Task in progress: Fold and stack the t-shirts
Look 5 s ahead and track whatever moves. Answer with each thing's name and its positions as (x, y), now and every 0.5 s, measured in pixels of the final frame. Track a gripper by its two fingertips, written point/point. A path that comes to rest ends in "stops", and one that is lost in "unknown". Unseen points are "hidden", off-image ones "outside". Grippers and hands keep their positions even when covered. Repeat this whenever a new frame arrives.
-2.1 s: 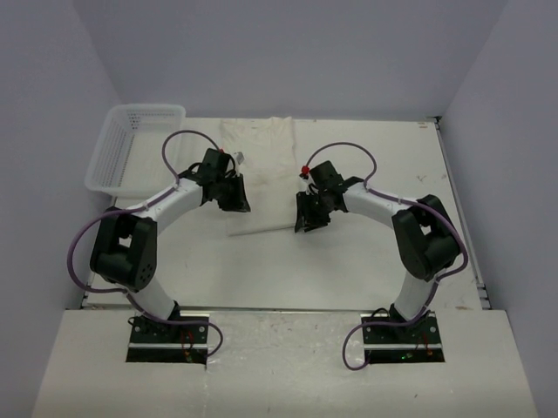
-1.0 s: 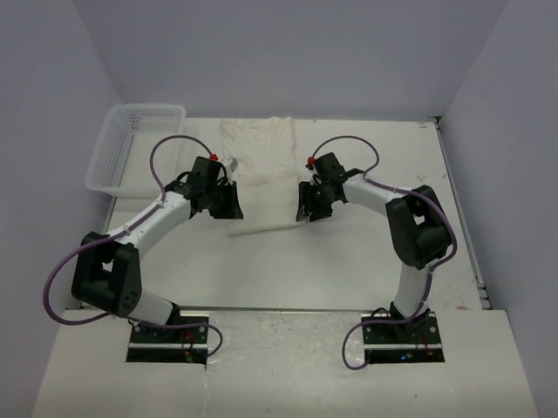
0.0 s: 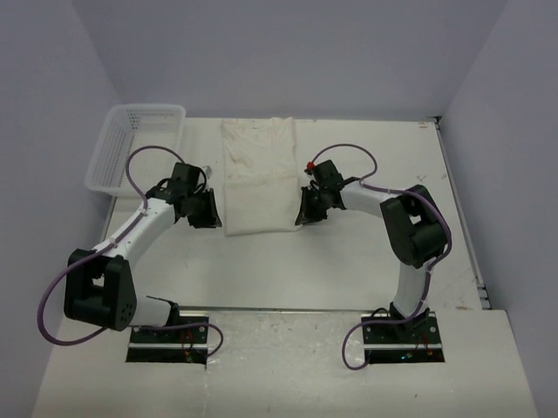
white t-shirt: (261, 177) (262, 178) (262, 178) (262, 178) (262, 183) (263, 204) (265, 225) (266, 210) (268, 193) (269, 185) (269, 183)
robot's left gripper: (218, 225)/(221, 225) (218, 247)/(229, 243) (221, 239)/(231, 235) (224, 234)/(232, 231) (232, 234)/(232, 234) (228, 246)/(228, 246) (223, 272)/(223, 272) (219, 220)/(219, 220) (246, 145)/(246, 145) (238, 151)/(250, 150) (252, 141)/(252, 141)
robot's right gripper: (297, 224)/(297, 224) (297, 225)/(297, 225) (297, 226)/(297, 226) (297, 226)/(297, 226) (297, 226)/(297, 226) (297, 242)/(297, 242) (298, 280)/(298, 280) (292, 241)/(292, 241) (301, 179)/(301, 179) (311, 161)/(334, 162) (314, 167)/(314, 167)

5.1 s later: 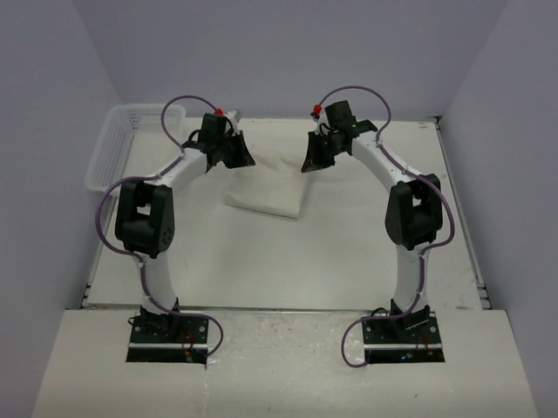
white t-shirt: (269, 183) (269, 183) (266, 186) (268, 213) (270, 226) (270, 226) (271, 226) (274, 222) stops
robot's left gripper: (255, 162)/(255, 162) (250, 174)/(250, 174) (239, 198)/(239, 198) (236, 237)/(236, 237) (234, 225)/(234, 225) (252, 212)/(252, 212) (246, 246)/(246, 246) (234, 267)/(234, 267) (229, 262)/(229, 262) (243, 247)/(243, 247) (236, 264)/(236, 264)
robot's right gripper: (303, 171)/(303, 171) (285, 188)/(285, 188) (292, 213)/(292, 213) (301, 239)/(301, 239) (309, 216)/(309, 216) (300, 204)/(300, 204) (298, 198)/(298, 198) (301, 193)/(301, 193) (309, 187)/(309, 187) (313, 181)/(313, 181) (314, 194)/(314, 194)

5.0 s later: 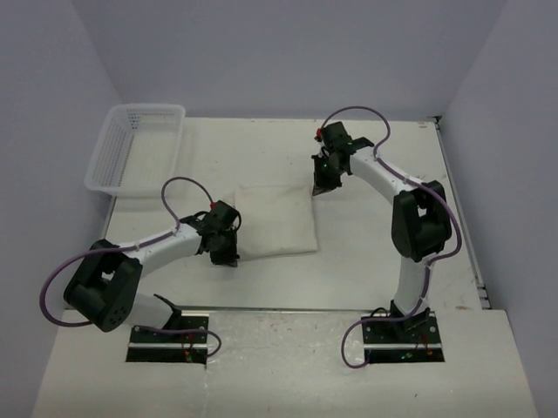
white t-shirt: (275, 221) (275, 221) (275, 221) (274, 221) (274, 221) (273, 221) (272, 221) (281, 213) (292, 205) (319, 183) (354, 165)
robot's left gripper: (236, 264)/(236, 264) (239, 237)/(239, 237) (262, 221)/(262, 221) (256, 226)/(256, 226) (256, 226)/(256, 226) (256, 226)/(256, 226) (256, 226)/(256, 226) (255, 225)/(255, 225) (254, 199)/(254, 199) (259, 216)/(259, 216) (262, 223)/(262, 223)
robot's right gripper: (314, 194)/(314, 194) (322, 197)/(323, 197) (310, 206)/(328, 213) (311, 214)/(329, 223) (310, 214)/(329, 223) (287, 217)/(306, 224) (288, 222)/(298, 226) (294, 225)/(294, 225) (311, 205)/(312, 205) (348, 179)/(348, 179) (383, 158)/(384, 158)

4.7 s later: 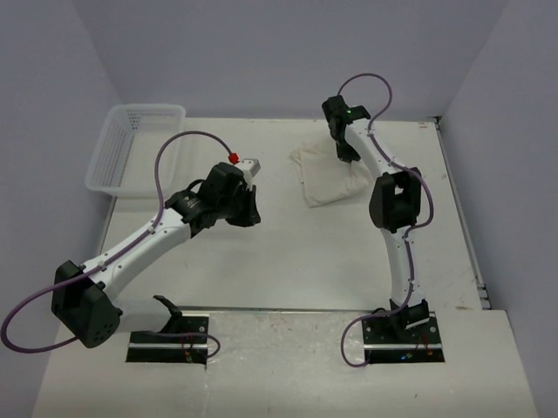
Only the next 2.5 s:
white t-shirt: (333, 170) (370, 161) (388, 157) (398, 154) stops
robot's left gripper: (260, 220)/(260, 220) (263, 226)/(263, 226) (264, 230)/(264, 230) (264, 232)/(264, 232) (264, 232)/(264, 232) (270, 239)/(270, 239)
robot's right gripper: (357, 163)/(357, 163) (399, 161)/(399, 161) (411, 151)/(411, 150) (422, 151)/(422, 151) (415, 151)/(441, 147) (381, 121)/(410, 117)

